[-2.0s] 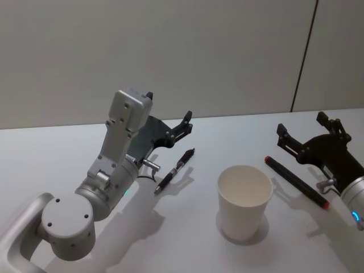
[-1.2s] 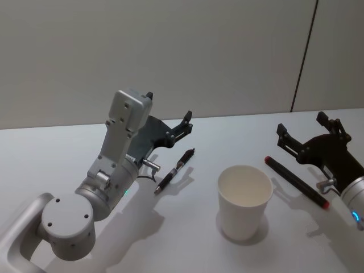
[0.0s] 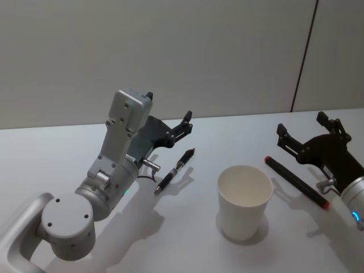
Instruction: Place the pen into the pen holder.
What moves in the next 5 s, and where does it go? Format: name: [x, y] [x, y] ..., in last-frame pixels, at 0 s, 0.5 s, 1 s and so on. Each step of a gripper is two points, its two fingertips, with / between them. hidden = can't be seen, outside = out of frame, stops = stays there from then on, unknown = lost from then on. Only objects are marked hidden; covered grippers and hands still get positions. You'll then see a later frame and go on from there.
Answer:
black marker with red ends: [296, 183] [296, 183] [296, 183] [296, 183] [296, 183] [296, 183] [296, 183] [296, 183] [295, 184] [292, 183] [290, 177]
robot's right gripper: [280, 126]/[318, 114] [277, 128]/[313, 115] [276, 134]/[307, 119] [263, 144]/[290, 128] [258, 155]/[285, 139] [258, 164]/[284, 149] [259, 171]/[285, 156] [261, 171]/[282, 160] [268, 169]/[276, 164] [270, 169]/[275, 166] [269, 165]/[274, 162]

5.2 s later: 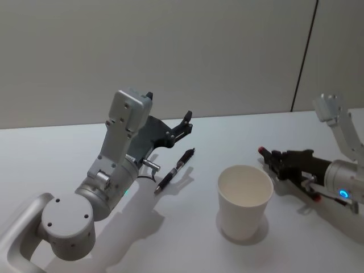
black marker with red ends: [289, 174] [281, 146] [272, 118] [257, 107] [229, 125] [207, 143] [222, 142] [236, 141] [245, 135] [238, 138] [233, 145]
robot's right gripper: [267, 156]/[272, 153] [258, 124]/[263, 121] [252, 83]/[258, 80] [235, 82]/[241, 78] [204, 104]/[209, 99] [173, 128]/[177, 122] [183, 133]/[188, 126] [211, 119]/[218, 112] [230, 104]/[238, 98] [216, 112]/[224, 106] [211, 122]/[218, 116]

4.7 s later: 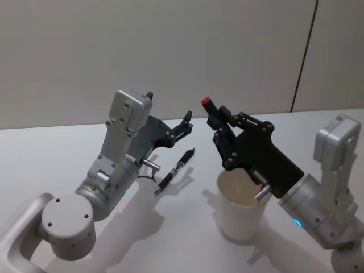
black marker with red ends: [232, 142] [234, 148] [236, 164] [238, 181] [238, 184] stops
robot's left gripper: [151, 96]/[187, 114] [151, 96]/[187, 114] [151, 96]/[187, 114] [151, 96]/[187, 114] [151, 96]/[187, 114] [151, 96]/[187, 114] [151, 96]/[187, 115] [146, 108]/[181, 128] [137, 134]/[171, 151] [140, 146]/[173, 161] [148, 155]/[180, 170]
robot's right gripper: [211, 117]/[218, 111] [214, 123]/[221, 118] [210, 128]/[228, 114] [204, 134]/[238, 108] [247, 113]/[285, 88] [304, 117]/[342, 98] [339, 127]/outside [350, 130]/outside [353, 131]/outside stops

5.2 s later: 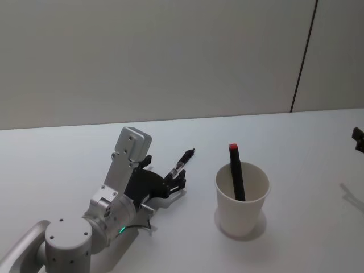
black and silver ballpoint pen: [175, 171] [175, 171] [175, 171] [175, 171] [175, 171] [175, 171] [174, 171] [173, 172] [171, 171] [171, 168] [169, 146]
robot's left gripper: [150, 159]/[182, 174] [151, 165]/[183, 180] [151, 169]/[182, 183] [154, 171]/[180, 183] [156, 173]/[176, 182] [158, 174]/[174, 181] [159, 175]/[173, 181] [160, 176]/[171, 180] [163, 177]/[167, 180] [162, 177]/[167, 179] [160, 154]/[165, 156]

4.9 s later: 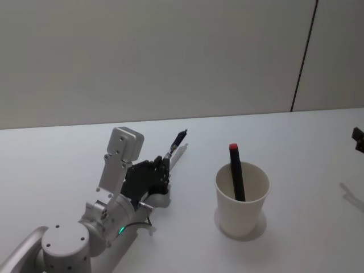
black and silver ballpoint pen: [169, 154] [171, 114] [176, 71] [179, 44] [182, 18] [183, 11] stops
robot's left gripper: [161, 161]/[166, 163] [161, 124]/[166, 126] [166, 75]/[171, 77] [169, 41]/[175, 43] [170, 30]/[176, 32] [170, 26]/[176, 29] stops
robot's right gripper: [354, 131]/outside [354, 131]/outside [351, 128]/outside [336, 111]/outside [326, 81]/[352, 71] [326, 46]/[341, 43] [314, 12]/[327, 26] outside/[291, 5] outside outside outside

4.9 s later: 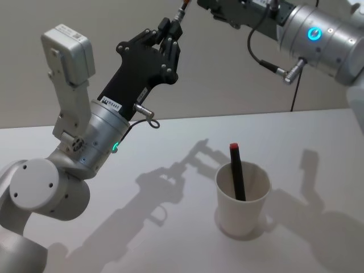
black and silver ballpoint pen: [183, 9] [183, 9] [183, 9] [183, 9] [182, 8] [182, 7] [181, 7] [181, 4] [210, 1] [272, 0] [289, 0]
robot's left gripper: [170, 25]/[177, 28] [170, 25]/[177, 28] [170, 25]/[177, 28] [170, 25]/[177, 28] [170, 25]/[177, 28] [170, 25]/[177, 28] [166, 22]/[184, 29] [156, 17]/[194, 33] [153, 16]/[197, 35] [152, 16]/[196, 35] [125, 22]/[170, 39]

